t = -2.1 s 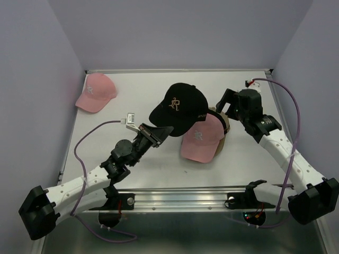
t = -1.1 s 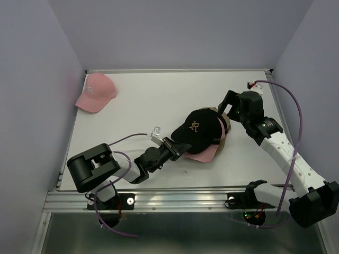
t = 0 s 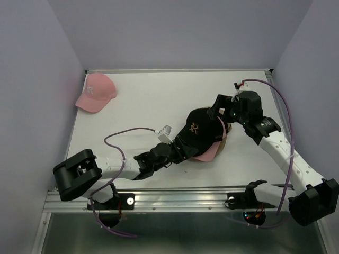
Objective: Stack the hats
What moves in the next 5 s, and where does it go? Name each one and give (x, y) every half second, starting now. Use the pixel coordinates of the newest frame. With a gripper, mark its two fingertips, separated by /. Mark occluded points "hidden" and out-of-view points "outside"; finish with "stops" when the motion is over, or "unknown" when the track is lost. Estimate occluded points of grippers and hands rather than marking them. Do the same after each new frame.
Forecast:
robot's left gripper: (190, 153)/(198, 149) (184, 154)/(195, 152) (173, 151)/(185, 148) (155, 138)/(169, 130) (121, 121)/(133, 108) (89, 117)/(98, 103) (78, 111)/(86, 98) (76, 110)/(84, 98) (80, 114)/(87, 102) (83, 113)/(87, 104) (83, 103)/(84, 101)
robot's right gripper: (207, 111)/(223, 113) (197, 117)/(210, 114) (185, 123)/(197, 120) (187, 130)/(200, 127) (188, 123)/(201, 120) (185, 111)/(198, 109) (187, 107)/(201, 105) (189, 106)/(203, 104) stops

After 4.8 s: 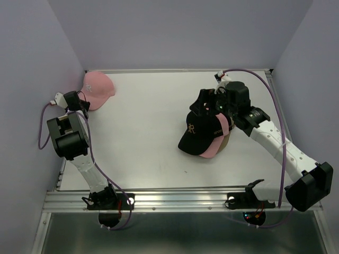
pink baseball cap: (96, 91) (95, 91) (103, 88) (144, 84) (183, 100) (195, 111) (201, 119) (204, 123) (204, 126) (204, 127) (203, 130)
robot's left gripper: (84, 108)/(86, 104) (85, 104)/(86, 102) (87, 92)/(88, 91) (122, 88)/(123, 88) (159, 106)/(159, 105) (173, 115)/(174, 114) (180, 127)/(180, 126) (186, 136)/(186, 136) (185, 145)/(190, 141) (185, 147)/(193, 143) (184, 149)/(192, 146)
robot's right gripper: (190, 107)/(205, 104) (190, 107)/(205, 104) (193, 108)/(207, 105) (198, 108)/(213, 106) (219, 100)/(237, 105) (222, 100)/(241, 105) (216, 103)/(235, 106) (207, 109)/(225, 109) (202, 110)/(219, 109) (195, 110)/(210, 107) (187, 111)/(200, 109)

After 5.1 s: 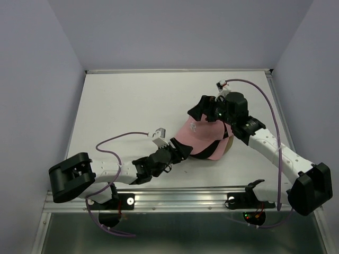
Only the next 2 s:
pink baseball cap: (203, 131) (200, 137) (198, 138) stops
robot's left gripper: (184, 149)/(192, 147) (175, 155)/(188, 150) (165, 147)/(179, 141) (148, 130)/(162, 121) (136, 125)/(150, 115)
robot's right gripper: (188, 112)/(201, 111) (192, 119)/(206, 118) (194, 115)/(208, 114) (224, 98)/(242, 105) (248, 107)/(266, 119)

